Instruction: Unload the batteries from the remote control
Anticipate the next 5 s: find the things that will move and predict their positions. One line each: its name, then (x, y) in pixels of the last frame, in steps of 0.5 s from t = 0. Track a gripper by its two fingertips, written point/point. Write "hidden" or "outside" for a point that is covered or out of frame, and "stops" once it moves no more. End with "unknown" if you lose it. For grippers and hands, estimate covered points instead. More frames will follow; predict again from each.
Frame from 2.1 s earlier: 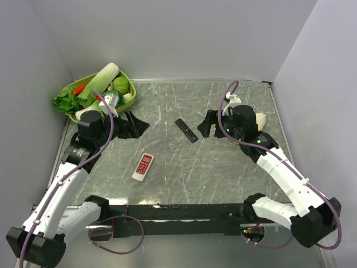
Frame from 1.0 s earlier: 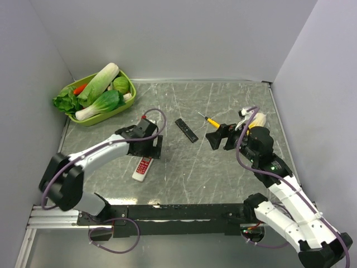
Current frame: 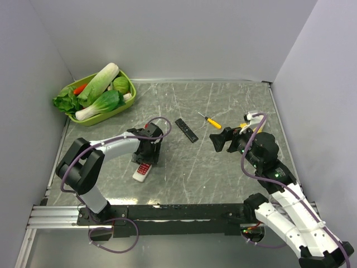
white remote control with red button face: (144, 168) (156, 159) (170, 145) (172, 144) (172, 145) (171, 145) (170, 145) (166, 143) (165, 141) stops
robot's left gripper: (140, 163)/(153, 165) (152, 158)/(162, 157) (171, 138)/(173, 138) (173, 138)/(173, 139) (173, 137)/(173, 139) (167, 133)/(173, 131) (169, 135)/(170, 135) (159, 135)/(160, 134) (157, 129)/(157, 129) stops
robot's right gripper: (211, 134)/(228, 131) (203, 141)/(217, 136) (187, 162)/(190, 154) (174, 162)/(174, 152) (169, 156)/(170, 151) (168, 150)/(174, 145) (171, 155)/(179, 149) (175, 147)/(184, 142) (171, 149)/(174, 146) (169, 148)/(170, 148) (168, 149)/(169, 149)

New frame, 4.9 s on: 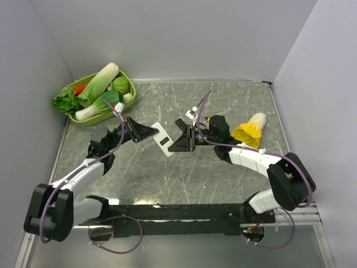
white remote control with red button face: (163, 139) (162, 140) (161, 141) (160, 141) (156, 149) (153, 156) (152, 158) stops
slim black remote control: (186, 130) (186, 130) (186, 130) (186, 130) (186, 130) (186, 130) (186, 130) (186, 130) (182, 132) (173, 137) (168, 137)
robot's left gripper: (157, 130)/(158, 130) (157, 132)/(157, 132) (156, 136)/(157, 136) (152, 133)/(153, 133) (147, 132)/(149, 131) (149, 147)/(150, 146) (140, 154)/(147, 150) (133, 149)/(145, 139) (137, 143)/(147, 134) (155, 136)/(164, 128) (169, 132)/(169, 131)
robot's right gripper: (168, 149)/(169, 149) (169, 151)/(170, 151) (168, 154)/(170, 154) (176, 162)/(178, 162) (179, 157)/(184, 157) (183, 139)/(198, 137) (186, 141)/(200, 135) (189, 142)/(201, 137) (190, 143)/(196, 140) (181, 149)/(186, 148) (176, 154)/(181, 152)

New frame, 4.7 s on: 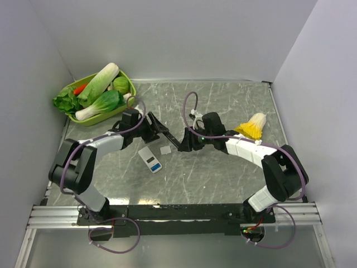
slim black remote control: (171, 138) (167, 137) (164, 135) (161, 132) (166, 131) (170, 132) (170, 135) stops
robot's left gripper: (159, 137)/(168, 130) (169, 132)/(170, 131) (167, 135)/(168, 133) (166, 134)/(168, 132) (157, 131)/(163, 124) (164, 128)/(166, 126) (172, 130)/(172, 130) stops
robot's right gripper: (178, 149)/(183, 148) (175, 154)/(182, 151) (171, 152)/(179, 145) (177, 150)/(177, 150) (182, 146)/(183, 146) (176, 144)/(177, 143) (176, 146)/(177, 145) (173, 141)/(177, 140) (172, 140)/(174, 140) (175, 145)/(176, 145) (180, 148)/(181, 148)

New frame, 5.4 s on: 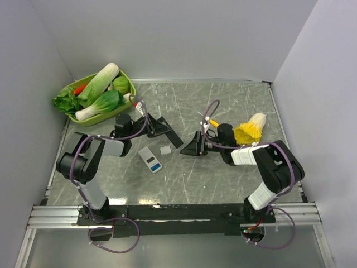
slim black remote control: (170, 132) (174, 133) (175, 133) (175, 134) (175, 137) (172, 134) (167, 126) (159, 122) (132, 119) (134, 125) (146, 130)
black battery cover: (177, 142) (180, 143) (181, 143) (181, 144) (181, 147) (180, 158) (177, 179) (169, 193) (169, 193) (168, 190) (166, 182)
robot's left gripper: (171, 129)/(171, 129) (174, 130)/(175, 129) (176, 130)/(176, 129) (174, 130)/(174, 130) (174, 133)/(174, 132) (173, 135)/(174, 134) (167, 123)/(167, 122) (159, 119)/(160, 117) (130, 116)/(131, 114) (133, 124)/(134, 123) (134, 127)/(136, 126)
robot's right gripper: (180, 151)/(185, 152) (178, 141)/(183, 142) (177, 138)/(180, 139) (178, 140)/(179, 140) (178, 143)/(179, 143) (178, 145)/(180, 145) (185, 158)/(188, 159) (184, 158)/(189, 158) (176, 192)/(178, 189) (168, 203)/(171, 201) (163, 183)/(166, 181)

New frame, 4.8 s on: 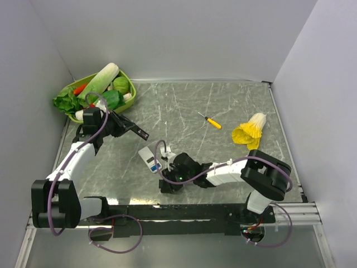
slim black remote control: (134, 128) (163, 134) (187, 141) (191, 146) stops
black battery cover: (166, 185) (166, 178) stops
yellow-handled screwdriver: (211, 121) (211, 121) (211, 121) (211, 121) (211, 121) (211, 121) (211, 121) (211, 123) (196, 134) (178, 142) (173, 142)
robot's left gripper: (133, 125)/(134, 124) (158, 130)/(159, 129) (189, 139)/(190, 139) (187, 145)/(194, 142) (168, 132)/(182, 126) (138, 146)/(151, 136) (139, 145)/(151, 136) (140, 143)/(151, 134) (159, 135)/(168, 129) (171, 131)/(178, 127) (176, 129)/(176, 129)
robot's right gripper: (161, 191)/(164, 189) (165, 177)/(171, 173) (178, 172)/(191, 166) (183, 172)/(197, 166) (189, 157)/(203, 154) (199, 122)/(213, 118) (206, 128)/(219, 124) (214, 127)/(214, 127) (196, 137)/(196, 137) (179, 149)/(180, 149) (176, 148)/(177, 147)

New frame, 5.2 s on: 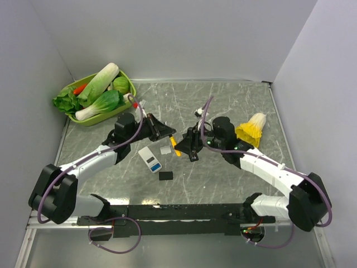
yellow-handled screwdriver: (173, 142) (168, 135) (167, 133) (165, 134) (170, 139) (179, 154) (193, 153) hidden hidden hidden hidden
robot's left gripper: (175, 130)/(175, 130) (166, 125)/(166, 125) (165, 126)/(165, 125) (163, 128)/(164, 128) (141, 133)/(152, 119) (131, 152)/(143, 141) (138, 149)/(150, 139) (160, 137)/(166, 133) (176, 139)/(176, 139) (181, 138)/(181, 138) (184, 139)/(184, 139)
robot's right gripper: (174, 147)/(180, 143) (172, 147)/(181, 136) (168, 145)/(174, 138) (169, 140)/(170, 139) (177, 146)/(179, 145) (181, 165)/(183, 163) (198, 162)/(200, 160) (208, 152)/(210, 150) (209, 156)/(210, 153) (208, 154)/(209, 151) (207, 157)/(208, 154)

